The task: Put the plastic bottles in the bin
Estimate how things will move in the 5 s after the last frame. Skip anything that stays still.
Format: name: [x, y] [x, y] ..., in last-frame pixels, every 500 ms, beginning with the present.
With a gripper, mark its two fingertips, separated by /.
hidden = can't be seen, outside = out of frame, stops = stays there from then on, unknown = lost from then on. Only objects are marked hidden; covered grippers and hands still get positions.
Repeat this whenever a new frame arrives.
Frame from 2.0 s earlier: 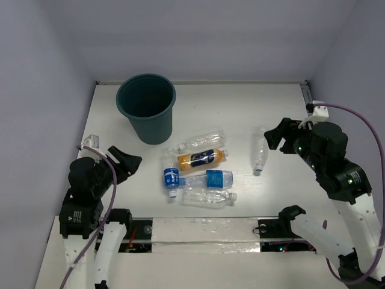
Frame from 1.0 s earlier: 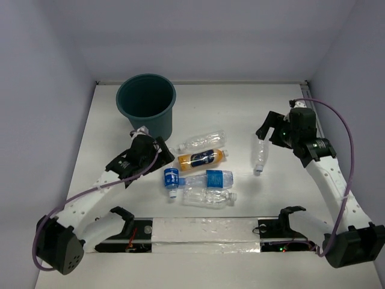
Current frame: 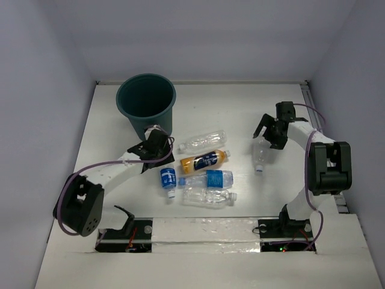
clear bottle with blue label and white cap: [168, 173] [160, 126] [138, 75] [152, 114] [143, 117] [141, 116] [147, 116] [153, 117] stops
clear unlabelled plastic bottle: [260, 149] [264, 139] [264, 123] [216, 90] [158, 66] [147, 93] [140, 108] stops
clear unlabelled plastic bottle: [203, 141] [203, 141] [203, 141] [203, 141] [203, 141] [203, 141] [203, 141] [203, 141] [200, 142] [196, 126] [147, 73]
left gripper: [160, 158]/[173, 160] [149, 100]/[164, 113] [128, 60]/[141, 63] [129, 34]/[147, 60] [119, 108]/[138, 125] [163, 124]/[172, 145] [194, 131]/[201, 148] [207, 131]/[217, 143] [200, 132]/[211, 144] [194, 120]/[207, 129] [144, 45]/[157, 70]
right gripper: [254, 137]/[271, 148] [260, 129]/[273, 137] [260, 113]/[274, 124] [210, 80]/[227, 90] [154, 54]/[170, 67] [177, 73]/[189, 85] [215, 123]/[226, 135] [236, 169]/[257, 183] [229, 188]/[246, 193] [214, 181]/[225, 183] [199, 196]/[212, 189]

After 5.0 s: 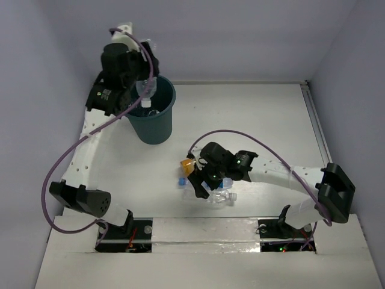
clear unlabelled plastic bottle: [147, 73] [133, 78] [140, 95] [158, 106] [158, 106] [159, 105] [156, 100] [156, 100] [156, 100] hidden [156, 100]
clear unlabelled plastic bottle: [209, 196] [209, 200] [209, 202] [197, 194] [170, 89] [146, 87] [138, 105] stops
orange bottle with dark blue label: [204, 160] [204, 160] [204, 160] [204, 160] [204, 161] [204, 161] [204, 160] [205, 161] [201, 159] [194, 108] [145, 72]
clear bottle with blue label and blue cap: [208, 179] [208, 179] [208, 179] [208, 179] [208, 179] [208, 179] [208, 179] [208, 179] [208, 181] [208, 181] [203, 169]
left gripper: [143, 45]/[157, 70] [128, 52]/[143, 73] [135, 62]/[148, 86] [120, 61]/[141, 78] [125, 111]/[146, 124] [151, 128]/[170, 147] [185, 136]/[194, 157] [200, 149]/[212, 162] [199, 153]/[208, 163] [189, 103]/[202, 112] [136, 51]/[153, 70]
right gripper: [199, 196]/[212, 189] [199, 206]/[210, 195] [195, 210]/[203, 197] [187, 196]/[195, 187] [162, 80]/[175, 92] [140, 68]/[155, 81] [178, 90]/[189, 104] [227, 160]/[243, 171] [221, 178]/[238, 187] [211, 179]/[228, 190] [204, 163]/[221, 174]

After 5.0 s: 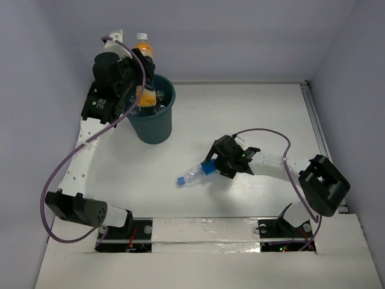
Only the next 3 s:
orange bottle with dark blue label: [145, 72] [134, 72] [147, 95] stops
clear bottle with blue label and blue cap: [203, 169] [206, 167] [205, 143] [186, 77] [165, 71] [165, 84] [164, 85]
left gripper: [136, 51]/[153, 69] [125, 51]/[140, 71] [128, 68]/[145, 87] [111, 79]/[138, 89] [107, 94]/[137, 104] stops
right gripper: [204, 163]/[221, 173] [205, 153]/[221, 162] [205, 125]/[217, 135] [186, 56]/[199, 74] [162, 53]/[174, 69] [154, 70]/[171, 82] [188, 72]/[200, 86]

